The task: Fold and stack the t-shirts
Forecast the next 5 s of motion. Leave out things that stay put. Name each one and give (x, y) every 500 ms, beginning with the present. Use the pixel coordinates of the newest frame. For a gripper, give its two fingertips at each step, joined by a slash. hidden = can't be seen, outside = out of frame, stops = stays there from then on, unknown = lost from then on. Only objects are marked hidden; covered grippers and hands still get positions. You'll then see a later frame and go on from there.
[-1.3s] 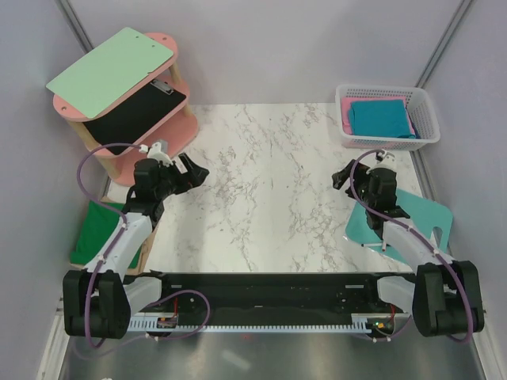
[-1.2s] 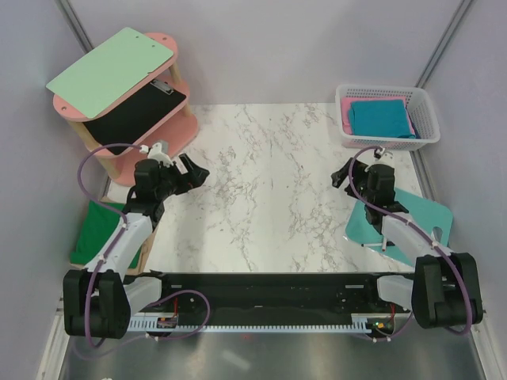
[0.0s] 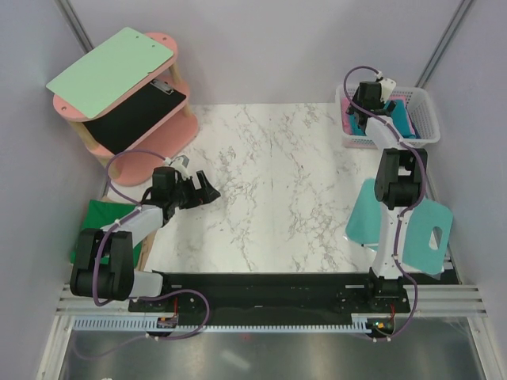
teal t-shirt: (380, 119) (377, 116) (373, 114) (370, 111) (297, 120) (283, 162) (277, 182) (275, 182) (275, 180) (275, 177) (269, 179)
robot's left gripper: (200, 198)/(219, 194) (200, 201)/(219, 197) (200, 202)/(219, 197) (200, 202)/(219, 197) (200, 202)/(219, 197) (199, 202)/(218, 197) (199, 201)/(219, 196) (253, 183)/(275, 189) (280, 179)/(302, 192) (276, 184)/(280, 187) (271, 176)/(271, 176)
robot's right gripper: (358, 110)/(379, 120) (369, 119)/(369, 119) (374, 113)/(374, 113) (363, 65)/(363, 65) (307, 69)/(307, 69) (312, 98)/(312, 98) (252, 177)/(258, 176) (283, 158)/(302, 156) (324, 163)/(343, 166) (326, 165)/(345, 169) (327, 167)/(346, 171)

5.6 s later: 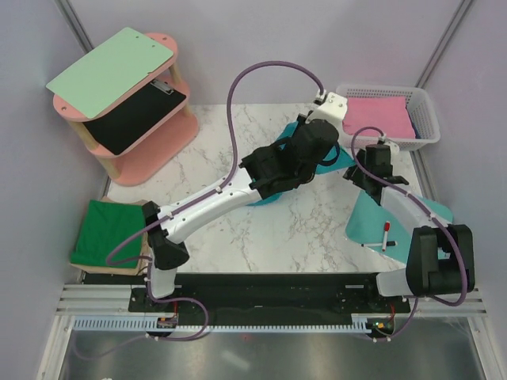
teal t-shirt: (295, 163) (283, 175) (255, 196) (250, 197) (249, 197) (249, 197) (247, 194) (246, 191) (251, 191) (258, 197) (258, 202)
robot's left gripper: (311, 130)/(311, 130) (289, 96)/(289, 96) (187, 187)/(195, 185) (180, 188)/(206, 181) (197, 186)/(224, 183) (203, 182)/(227, 182) (198, 176)/(198, 176) (172, 150)/(172, 150) (153, 156)/(153, 156) (201, 149)/(201, 149) (196, 142)/(219, 141)
robot's right gripper: (348, 173)/(364, 182) (353, 179)/(367, 189) (332, 181)/(350, 191) (307, 192)/(327, 194) (298, 201)/(308, 203) (297, 200)/(297, 200) (299, 194)/(299, 194) (316, 163)/(316, 163) (342, 150)/(342, 150) (319, 165)/(319, 165) (319, 159)/(319, 159)

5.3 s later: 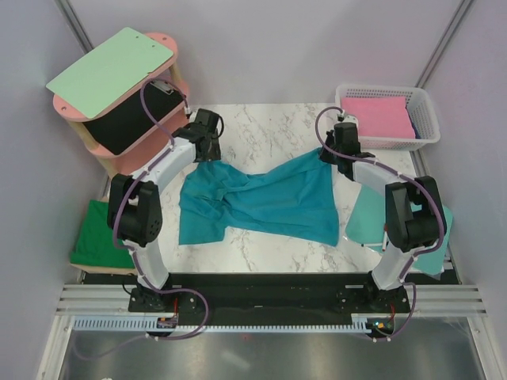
teal t-shirt: (260, 201) (264, 200) (268, 198) (267, 196) (267, 181) (265, 184) (263, 188) stops
robot's left gripper: (188, 160)/(211, 158) (193, 183)/(213, 181) (196, 188)/(214, 186) (204, 188)/(204, 188) (195, 165)/(195, 165) (184, 179)/(204, 174) (189, 190)/(207, 184) (198, 178)/(211, 174) (198, 170)/(208, 167) (194, 172)/(211, 167) (200, 174)/(207, 172)
robot's right gripper: (321, 152)/(321, 152) (331, 144)/(331, 144) (330, 145)/(330, 145) (328, 146)/(328, 146) (331, 137)/(331, 137) (333, 147)/(333, 147) (333, 147)/(333, 147) stops

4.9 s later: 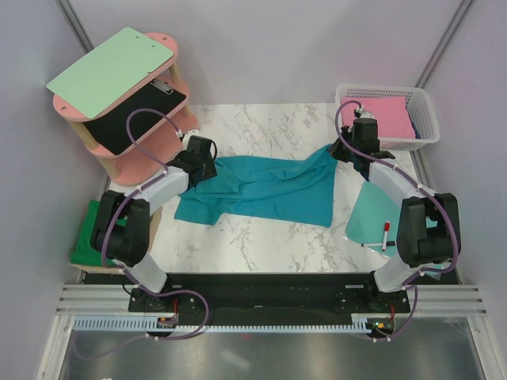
teal t-shirt: (263, 188) (263, 186) (260, 168) (265, 193) (265, 194) (265, 194) (266, 193) (265, 191) (260, 192) (259, 206) (263, 215)
robot's left gripper: (197, 175)/(210, 171) (200, 170)/(200, 170) (182, 137)/(182, 137) (194, 197)/(196, 197) (200, 207)/(209, 204) (210, 231)/(220, 228) (217, 230)/(226, 228) (217, 195)/(217, 195) (171, 171)/(171, 171) (100, 187)/(100, 187) (195, 110)/(195, 110)
robot's right gripper: (330, 150)/(330, 150) (329, 150)/(329, 150) (338, 135)/(338, 135) (339, 154)/(339, 154) (338, 156)/(338, 156) (336, 157)/(336, 157) (336, 157)/(336, 157) (336, 157)/(336, 157) (354, 148)/(354, 148) (396, 167)/(396, 167) (365, 149)/(365, 149)

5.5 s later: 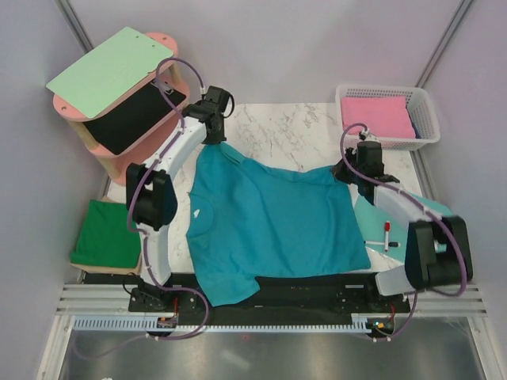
teal t-shirt: (268, 222) (268, 209) (268, 211) (270, 213) (272, 216) stops
robot's left gripper: (214, 142)/(214, 142) (209, 130)/(209, 130) (197, 170)/(197, 170) (191, 183)/(191, 183) (197, 205)/(197, 205) (198, 222)/(198, 222) (186, 226)/(209, 224) (193, 197)/(216, 195) (195, 195)/(218, 194) (194, 197)/(216, 195) (192, 199)/(214, 198)
robot's right gripper: (332, 169)/(332, 169) (328, 147)/(328, 147) (330, 158)/(330, 158) (334, 152)/(334, 152) (331, 158)/(331, 158) (330, 156)/(330, 156) (329, 156)/(330, 156) (323, 151)/(337, 158) (325, 165)/(337, 171) (328, 160)/(334, 163) (331, 158)/(331, 158)

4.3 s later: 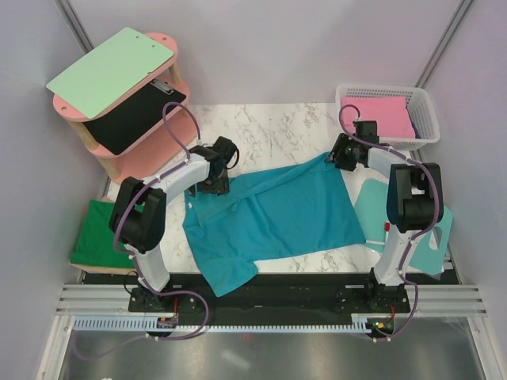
robot's left gripper: (195, 195)/(217, 194) (193, 198)/(215, 197) (192, 200)/(214, 199) (191, 200)/(213, 199) (199, 198)/(222, 198) (221, 212)/(234, 215) (232, 205)/(243, 208) (232, 206)/(241, 208) (229, 204)/(229, 204) (228, 200)/(228, 200) (230, 213)/(230, 213)
robot's right gripper: (326, 161)/(336, 166) (330, 162)/(330, 162) (334, 152)/(334, 152) (341, 173)/(345, 174) (338, 158)/(360, 166) (328, 167)/(350, 175) (327, 168)/(348, 175) (327, 168)/(348, 175) (326, 169)/(348, 176) (325, 171)/(346, 178) (324, 172)/(345, 180)

